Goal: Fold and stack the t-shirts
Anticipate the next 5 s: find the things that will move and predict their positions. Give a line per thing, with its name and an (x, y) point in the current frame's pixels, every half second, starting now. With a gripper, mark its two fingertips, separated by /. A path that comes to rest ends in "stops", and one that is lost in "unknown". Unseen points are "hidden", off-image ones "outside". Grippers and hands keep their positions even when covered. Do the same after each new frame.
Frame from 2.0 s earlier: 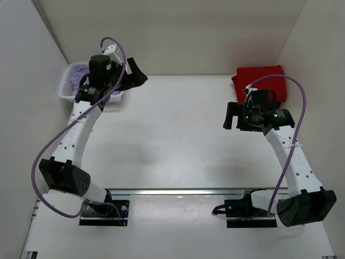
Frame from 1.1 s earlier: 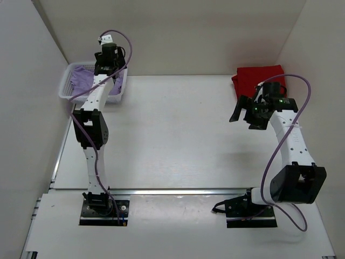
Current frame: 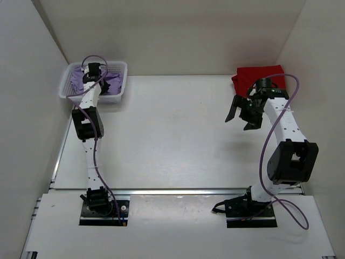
purple t-shirt: (96, 82) (105, 77) (112, 90) (113, 93) (113, 93) (113, 91) (116, 79) (137, 84) (151, 132) (151, 139) (151, 139)
robot's left gripper: (105, 92)/(106, 92) (101, 64)/(101, 64) (117, 3)/(117, 3) (119, 71)/(128, 66) (114, 79)/(124, 73) (118, 89)/(120, 88) (110, 64)/(110, 64) (132, 31)/(132, 31) (137, 117)/(143, 111) (138, 134)/(148, 133) (138, 145)/(149, 143)
robot's right gripper: (226, 122)/(242, 129) (225, 121)/(241, 127) (221, 132)/(238, 137) (218, 138)/(233, 144) (220, 138)/(234, 146) (223, 133)/(237, 142) (222, 133)/(236, 141) (217, 144)/(231, 150) (212, 143)/(225, 148) (186, 142)/(196, 143) (177, 153)/(186, 153)

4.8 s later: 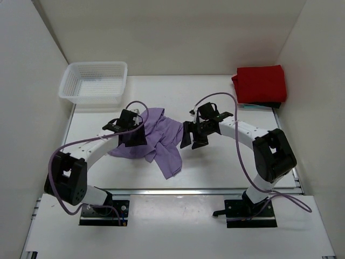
purple t-shirt: (151, 139) (156, 132) (166, 115) (177, 102) (188, 102) (216, 91) (180, 97) (173, 116) (178, 119) stops
robot's left gripper: (136, 144)/(147, 143) (148, 146)/(151, 145) (146, 109)/(146, 109) (118, 53)/(118, 53) (105, 49)/(105, 49) (152, 38)/(152, 38) (120, 70)/(132, 63) (134, 107)/(143, 101) (147, 130)/(158, 123) (154, 127)/(164, 123) (148, 139)/(158, 135)
robot's right gripper: (181, 148)/(190, 148) (175, 159)/(180, 159) (183, 132)/(183, 132) (243, 92)/(243, 92) (284, 85)/(284, 85) (305, 57)/(305, 57) (229, 101)/(229, 101) (175, 150)/(175, 150) (187, 166)/(196, 159) (222, 131)/(234, 134) (224, 115)/(229, 117)

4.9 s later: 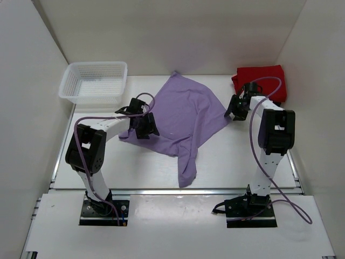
purple t-shirt: (178, 119) (179, 120) (185, 129) (187, 131) (186, 131) (186, 130) (197, 85) (194, 76) (191, 86) (188, 75) (183, 122)
robot's left gripper: (148, 138)/(159, 134) (152, 137)/(152, 137) (153, 118)/(156, 117) (167, 151)/(173, 150) (174, 164)/(181, 163) (176, 158)/(176, 158) (156, 34)/(156, 34) (128, 40)/(128, 40) (136, 35)/(136, 35) (129, 51)/(129, 51) (130, 166)/(137, 161)
robot's right gripper: (225, 116)/(232, 119) (229, 118)/(229, 118) (240, 149)/(240, 149) (237, 149)/(237, 149) (236, 149)/(236, 149) (238, 148)/(238, 148) (259, 63)/(259, 63) (263, 67)/(263, 67) (255, 52)/(255, 52) (256, 69)/(256, 69) (231, 149)/(237, 151)

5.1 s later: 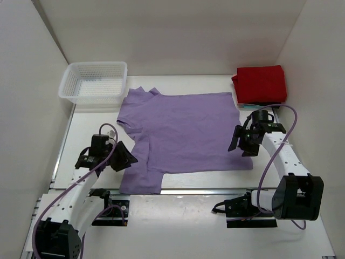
purple t-shirt: (182, 135) (182, 136) (182, 136) (182, 136) (181, 136) (180, 136) (180, 133) (179, 128) (179, 124) stops
robot's left gripper: (130, 164)/(138, 159) (128, 166)/(137, 161) (120, 177)/(131, 172) (125, 178)/(125, 178) (124, 175)/(124, 175) (122, 170)/(122, 170) (127, 156)/(127, 156) (131, 139)/(131, 139) (126, 132)/(126, 132) (123, 121)/(123, 121) (123, 110)/(128, 107)
robot's right gripper: (229, 150)/(241, 155) (239, 153)/(252, 158) (241, 157)/(253, 162) (243, 159)/(254, 165) (246, 166)/(246, 166) (244, 164)/(244, 164) (245, 163)/(245, 163) (247, 148)/(247, 148) (244, 138)/(244, 138) (238, 132)/(238, 132) (235, 129)/(239, 131)

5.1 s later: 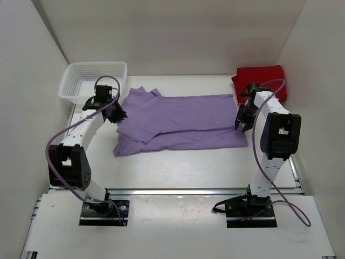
purple t-shirt: (178, 123) (178, 123) (178, 125) (176, 132) (175, 136) (175, 139) (176, 142) (175, 148) stops
robot's left gripper: (123, 118)/(127, 116) (127, 148)/(132, 146) (126, 153)/(131, 152) (123, 170)/(126, 169) (122, 158)/(124, 158) (129, 157)/(130, 157) (131, 169)/(132, 169) (122, 179)/(123, 178) (127, 153)/(127, 152) (130, 133)/(133, 132) (137, 132)/(140, 131)
robot's right gripper: (236, 130)/(241, 132) (233, 131)/(238, 133) (221, 142)/(226, 144) (217, 155)/(222, 157) (220, 169)/(224, 171) (215, 159)/(220, 160) (215, 160)/(220, 161) (223, 172)/(228, 174) (237, 157)/(243, 159) (238, 151)/(244, 154) (236, 157)/(240, 158)

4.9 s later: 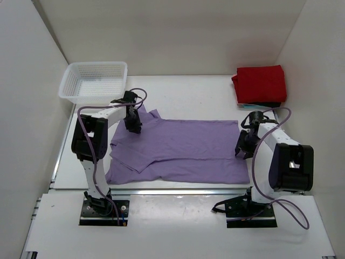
robot's left gripper: (137, 133)/(139, 132) (135, 131)/(137, 130) (131, 130)/(133, 130) (128, 129)/(133, 128) (126, 112)/(133, 110) (130, 116)/(134, 115) (133, 116)/(133, 116) (133, 117)/(133, 117) (132, 117)/(132, 117) (132, 118)/(132, 118) (126, 114)/(126, 114)
robot's right gripper: (237, 155)/(242, 157) (238, 160)/(238, 160) (242, 161)/(242, 161) (240, 160)/(244, 161) (237, 150)/(241, 152) (234, 147)/(238, 149) (240, 131)/(245, 134) (233, 117)/(236, 119) (234, 120)/(237, 121) (236, 122)/(236, 122) (237, 118)/(237, 118)

